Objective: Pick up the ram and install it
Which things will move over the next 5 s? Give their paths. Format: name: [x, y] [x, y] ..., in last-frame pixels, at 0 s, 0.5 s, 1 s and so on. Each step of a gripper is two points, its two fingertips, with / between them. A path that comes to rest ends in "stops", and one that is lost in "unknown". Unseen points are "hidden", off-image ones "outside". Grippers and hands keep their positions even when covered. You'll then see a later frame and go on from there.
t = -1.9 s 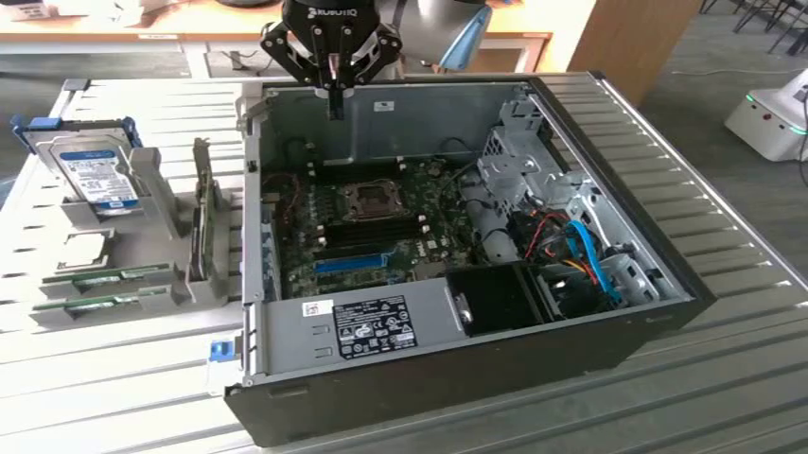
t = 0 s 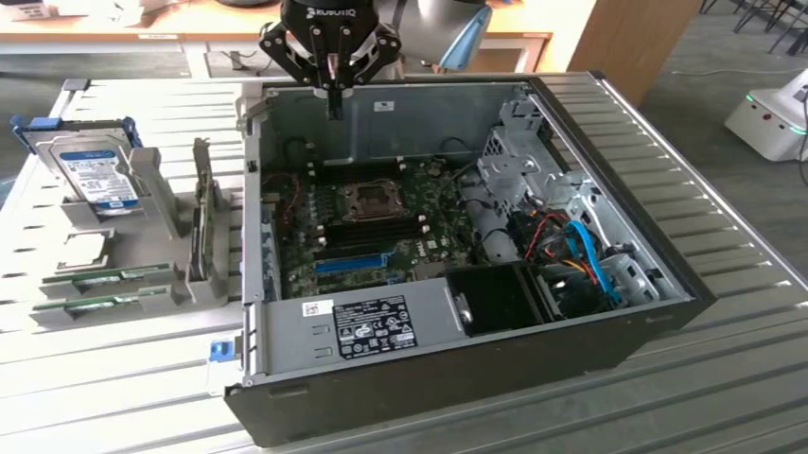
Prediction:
gripper: [332, 120]/[338, 120] [327, 120]/[333, 120] [321, 120]/[327, 120] [315, 120]/[321, 120] [309, 120]/[316, 120] [304, 120]/[310, 120] [298, 121]/[304, 121] [292, 121]/[299, 121] [285, 122]/[291, 122] [275, 123]/[282, 123] [266, 124]/[273, 124]

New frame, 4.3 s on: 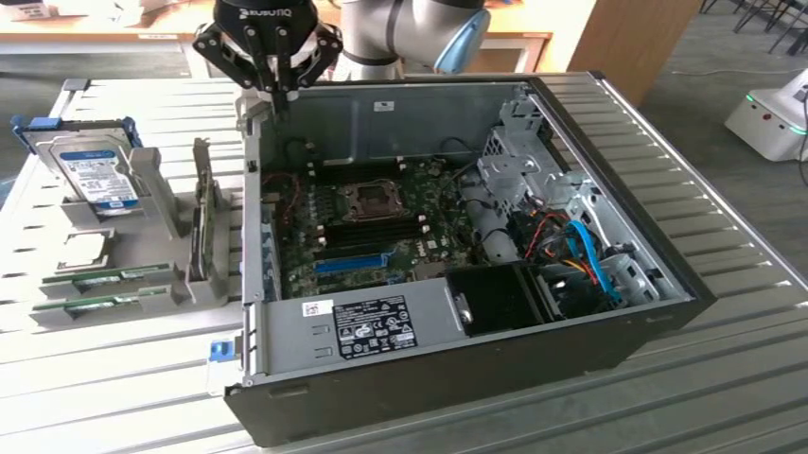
gripper: [279, 122]/[285, 122] [270, 123]/[276, 123] [260, 125]/[266, 125] [249, 126]/[255, 126] [235, 127]/[242, 127] [221, 128]/[228, 128] [207, 129]/[215, 129] [193, 130]/[200, 130] [178, 132]/[186, 132] [164, 132]/[172, 132] [150, 134]/[158, 134]

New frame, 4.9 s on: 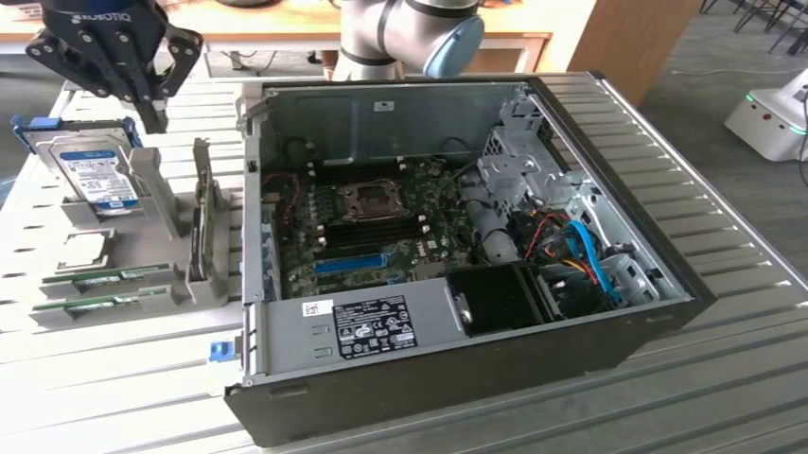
gripper: [153, 134]/[160, 134] [140, 135]/[148, 135] [128, 136]/[136, 136] [115, 136]/[122, 136] [102, 138]/[110, 138] [90, 139]/[97, 139] [78, 140]/[86, 140] [68, 141]/[76, 141] [58, 142]/[65, 142] [48, 143]/[55, 143] [41, 144]/[49, 144]

